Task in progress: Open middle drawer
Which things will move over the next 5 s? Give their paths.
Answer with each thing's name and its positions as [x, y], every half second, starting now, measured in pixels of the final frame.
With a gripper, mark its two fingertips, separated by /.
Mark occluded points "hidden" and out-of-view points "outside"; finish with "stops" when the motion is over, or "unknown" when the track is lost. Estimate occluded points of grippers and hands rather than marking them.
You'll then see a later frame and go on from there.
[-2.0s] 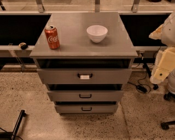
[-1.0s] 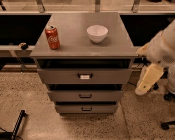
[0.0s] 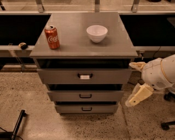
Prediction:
robot gripper: [130, 64]/[127, 105] [117, 80]/[114, 116] [113, 83]/[110, 118] [111, 84]/[108, 119] [107, 87]/[105, 121] [103, 90]/[103, 123] [101, 90]/[103, 121] [103, 89]/[105, 116] [103, 88]/[106, 114] [104, 87]/[107, 112] [105, 88]/[107, 110]

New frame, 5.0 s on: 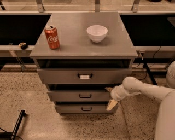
gray drawer with black handle: [85, 94] [85, 94] [85, 94] [85, 95] [85, 95] [85, 98] [85, 101] [85, 102] [85, 103] stops
robot gripper: [105, 88]/[107, 110] [105, 89]/[107, 108] [105, 89]/[107, 107] [105, 89]/[106, 108] [103, 91]/[104, 110] [101, 95]/[104, 114] [98, 102]/[102, 121] [99, 102]/[103, 121] [99, 102]/[104, 121] [100, 102]/[103, 116] [100, 102]/[100, 100]

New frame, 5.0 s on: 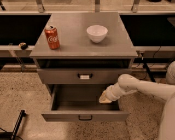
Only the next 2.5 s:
gray drawer with black handle: [85, 104] [85, 104] [85, 104] [85, 106] [85, 108] [85, 110]
robot gripper: [100, 102]/[100, 100] [100, 104]/[100, 103] [99, 108]/[99, 107] [99, 114]/[98, 112] [100, 118]/[98, 116] [100, 123]/[99, 122]

